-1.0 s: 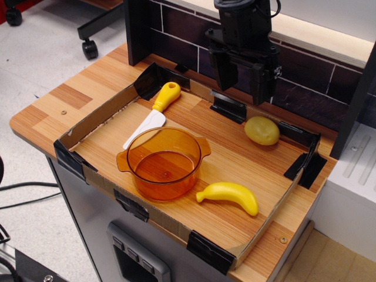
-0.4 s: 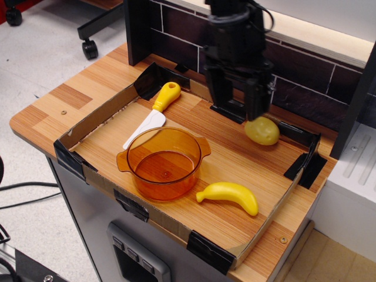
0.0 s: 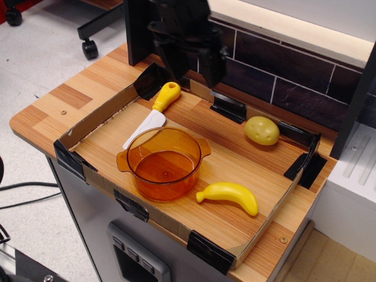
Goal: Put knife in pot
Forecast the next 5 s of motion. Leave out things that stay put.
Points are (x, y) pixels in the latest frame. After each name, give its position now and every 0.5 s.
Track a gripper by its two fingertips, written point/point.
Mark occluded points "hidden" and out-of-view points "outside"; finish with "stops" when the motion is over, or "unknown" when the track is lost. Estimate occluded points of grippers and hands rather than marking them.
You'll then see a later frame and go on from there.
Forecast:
toy knife with yellow handle and white blade: (154, 115) (154, 115) (154, 115) (151, 115) (153, 118) (158, 110) (154, 93) (141, 131) (142, 155) (143, 163) (143, 165)
black robot gripper: (179, 78)/(214, 86) (164, 80)/(198, 88) (153, 88)/(187, 96) (155, 100)/(187, 109) (156, 103)/(174, 110) (162, 94)/(177, 101) (162, 78)/(177, 85) (154, 115)/(169, 125) (156, 142)/(170, 153) (154, 127)/(177, 145) (156, 79)/(185, 88)

